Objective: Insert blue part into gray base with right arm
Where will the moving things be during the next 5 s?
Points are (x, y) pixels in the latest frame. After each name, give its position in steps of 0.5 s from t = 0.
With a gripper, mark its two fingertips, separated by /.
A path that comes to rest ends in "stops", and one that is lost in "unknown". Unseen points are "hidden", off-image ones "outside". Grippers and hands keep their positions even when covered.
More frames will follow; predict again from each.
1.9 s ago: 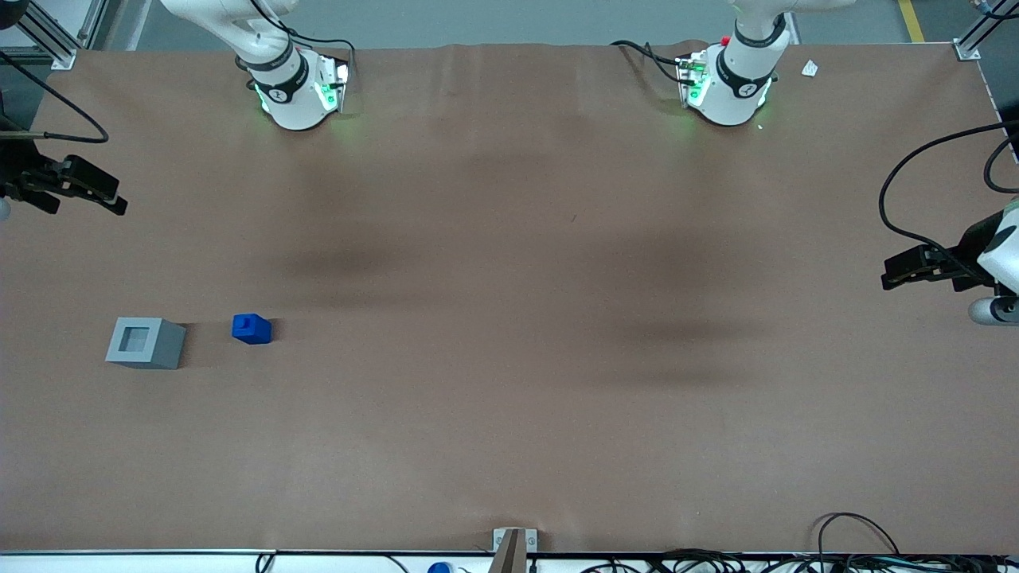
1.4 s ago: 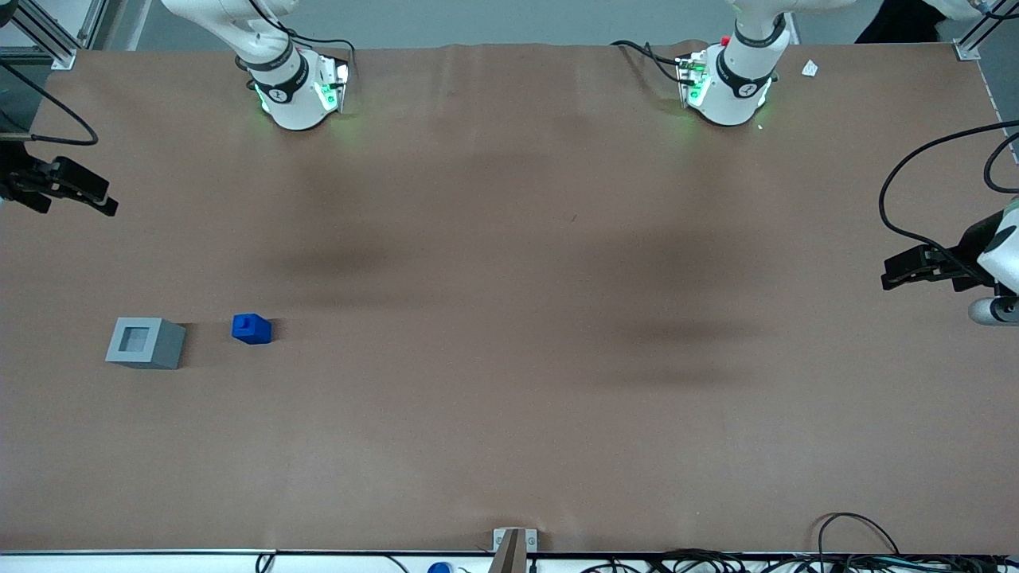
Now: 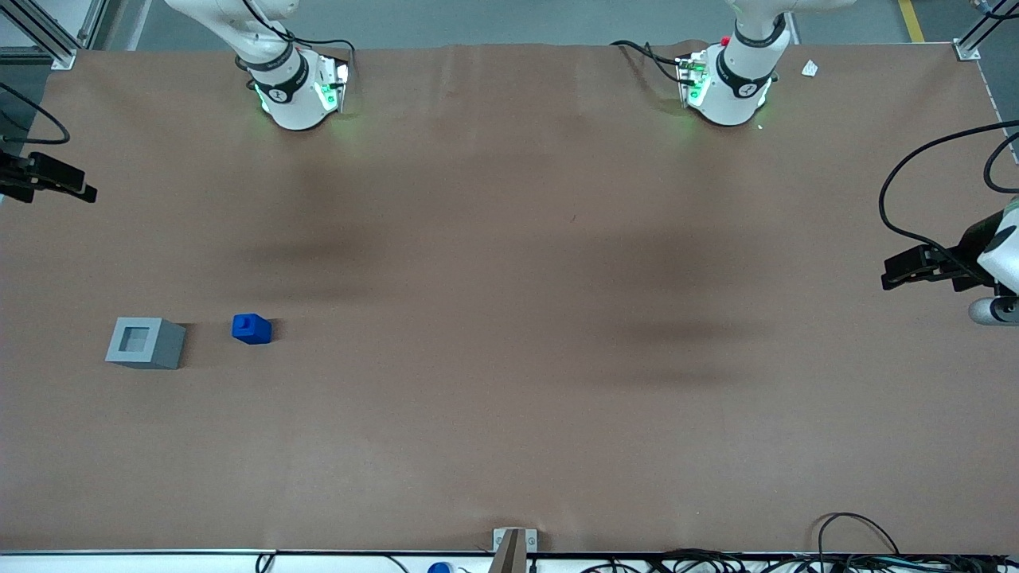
gripper: (38, 198)/(95, 197) (73, 235)/(126, 234) (116, 256)/(166, 256) (139, 271)/(187, 272) (153, 289)/(199, 288) (189, 316)/(232, 316) (204, 323)/(245, 324) (219, 324)/(260, 323) (230, 326)/(268, 325) (240, 327)/(262, 326) (240, 327)/(262, 327)

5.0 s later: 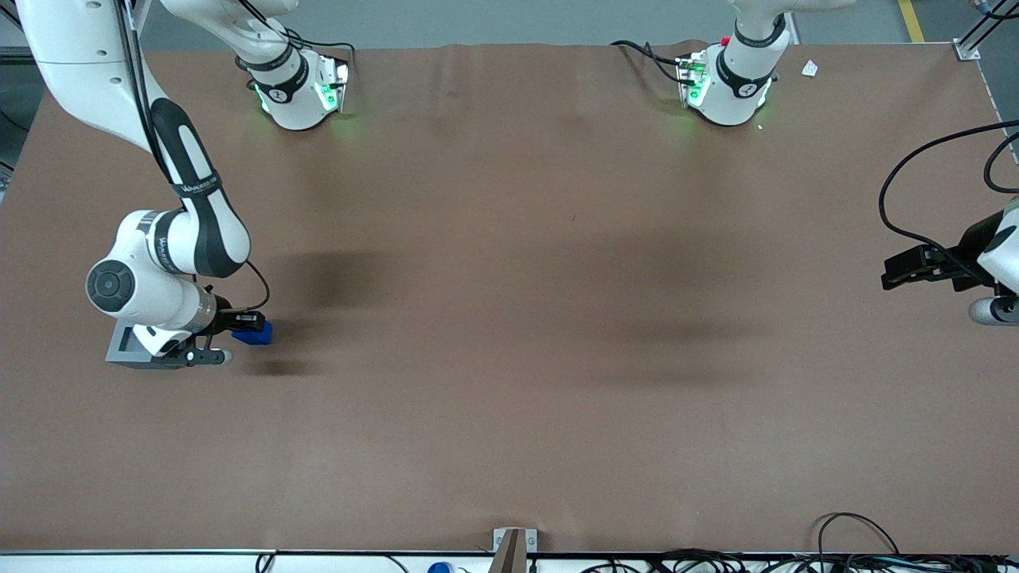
blue block part: (252, 329) (230, 324) (181, 316) (147, 315) (130, 322) (113, 329) (112, 331) (113, 333) (117, 334) stops
gripper: (240, 327)/(261, 327) (214, 321)/(236, 323) (161, 307)/(183, 312) (116, 310)/(140, 314) (103, 314)/(127, 316) (97, 326)/(121, 327) (97, 329)/(121, 329) (96, 331)/(120, 331) (99, 333)/(123, 333) stops

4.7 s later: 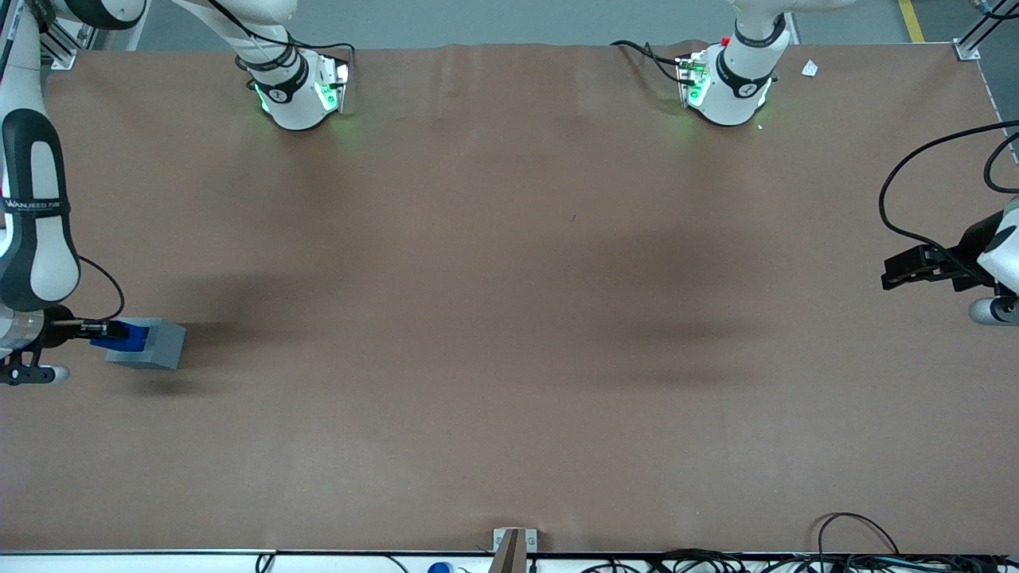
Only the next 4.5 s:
gripper: (104, 334)/(128, 334) (107, 334)/(130, 334) (110, 334)/(134, 334) (105, 335)/(142, 335) (100, 334)/(143, 334) (69, 331)/(115, 331) (24, 305)/(78, 303) (33, 257)/(94, 255) (63, 209)/(126, 207) (81, 189)/(144, 186)

